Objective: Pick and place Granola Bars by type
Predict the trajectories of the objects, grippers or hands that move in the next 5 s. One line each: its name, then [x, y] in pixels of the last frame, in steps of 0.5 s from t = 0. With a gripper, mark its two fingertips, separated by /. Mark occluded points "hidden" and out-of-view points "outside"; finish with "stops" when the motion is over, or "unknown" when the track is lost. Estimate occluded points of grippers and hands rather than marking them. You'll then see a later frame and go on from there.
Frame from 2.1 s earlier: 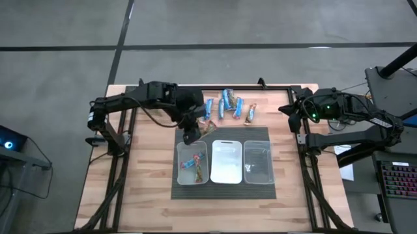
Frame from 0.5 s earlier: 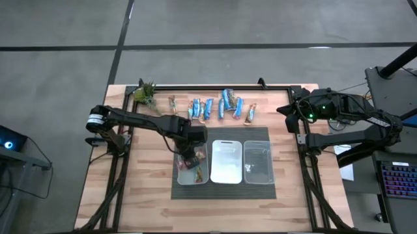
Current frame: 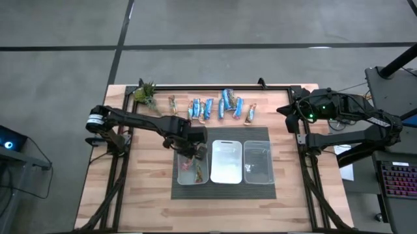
red and green wrapped granola bar: [192, 159] [189, 164] [187, 168] stops
robot's left gripper: [191, 158]/[191, 158] [189, 165]/[189, 165] [187, 168]/[187, 168] [186, 169]/[190, 169] [189, 171]/[192, 172] [195, 165]/[195, 165] [205, 138]/[205, 138] [205, 125]/[205, 125] [190, 108]/[190, 108] stops
robot's right gripper: [277, 110]/[277, 110] [277, 110]/[277, 110] [277, 110]/[277, 110] [277, 110]/[277, 110] [277, 110]/[277, 110] [277, 110]/[277, 110] [277, 110]/[277, 110] [276, 110]/[276, 110] [265, 110]/[265, 110] [258, 103]/[258, 103] [250, 96]/[250, 95]

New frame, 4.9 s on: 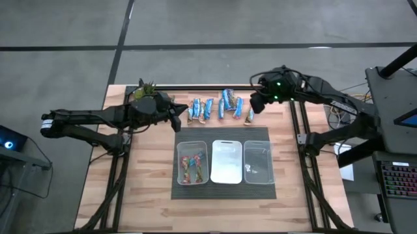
robot's right gripper: [251, 96]/[251, 96] [248, 94]/[249, 94] [239, 96]/[244, 94] [225, 101]/[233, 97] [218, 109]/[226, 106] [218, 112]/[225, 109] [216, 114]/[223, 112] [217, 112]/[224, 109] [233, 114]/[240, 110] [242, 116]/[250, 114] [246, 115]/[254, 114]

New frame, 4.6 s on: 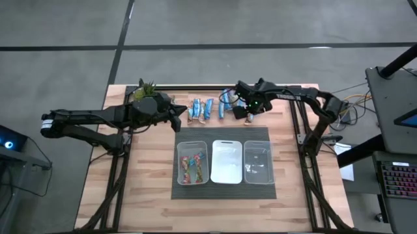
tan and blue wrapped granola bar: [250, 114] [251, 114] [251, 114] [250, 114] [250, 114] [251, 114] [251, 114] [251, 116] [254, 113] [258, 109] [260, 125]
robot's right gripper: [244, 116]/[251, 114] [247, 114]/[255, 113] [246, 114]/[254, 113] [243, 110]/[250, 110] [242, 108]/[249, 108] [246, 114]/[254, 113] [247, 116]/[254, 116] [248, 116]/[251, 116] [250, 113]/[251, 112] [254, 109]/[255, 109] [256, 127]/[257, 126]

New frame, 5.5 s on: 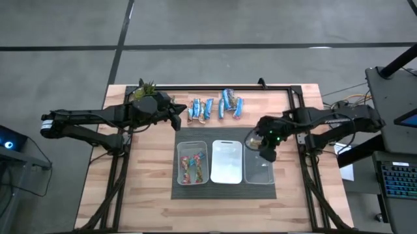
tan and blue wrapped granola bar: [261, 141] [261, 148] [260, 154] [259, 159] stops
robot's left gripper: [186, 106]/[186, 106] [186, 106]/[186, 106] [186, 106]/[186, 106] [186, 106]/[186, 106] [186, 106]/[186, 106] [186, 106]/[186, 106] [186, 106]/[186, 106] [186, 106]/[186, 106] [186, 106]/[186, 106] [183, 108]/[183, 108] [177, 109]/[177, 109]
robot's right gripper: [259, 148]/[259, 147] [260, 153]/[260, 152] [257, 158]/[257, 157] [256, 161]/[256, 159] [255, 162]/[256, 157] [254, 151]/[254, 147] [255, 136]/[256, 136] [251, 127]/[251, 127] [251, 109]/[255, 107] [244, 106]/[250, 104] [233, 104]/[240, 102]

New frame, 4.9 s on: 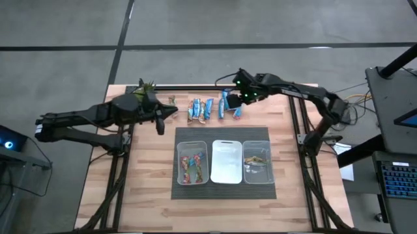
blue wrapped granola bar: [238, 109] [238, 109] [238, 109] [238, 109] [238, 109] [239, 109] [241, 106] [242, 103] [232, 116] [216, 137] [202, 147]
robot's right gripper: [234, 104]/[241, 102] [235, 106]/[241, 105] [235, 107]/[243, 106] [235, 112]/[243, 111] [234, 113]/[241, 112] [237, 112]/[239, 112] [242, 111]/[243, 111] [242, 108]/[243, 107] [229, 125]/[229, 124] [221, 144]/[221, 143] [204, 154]/[204, 153]

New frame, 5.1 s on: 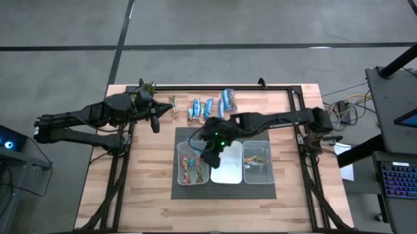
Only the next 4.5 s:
blue wrapped granola bar: [199, 150] [194, 159] [189, 160] [192, 162] [194, 161] [194, 162] [194, 164] [195, 167] [195, 170] [195, 171]
robot's right gripper: [201, 156]/[202, 155] [197, 166]/[197, 165] [191, 167]/[191, 166] [194, 166]/[195, 166] [198, 166]/[199, 165] [197, 166]/[198, 166] [197, 169]/[198, 169] [194, 171]/[197, 169] [194, 172]/[197, 168] [195, 165]/[195, 164]

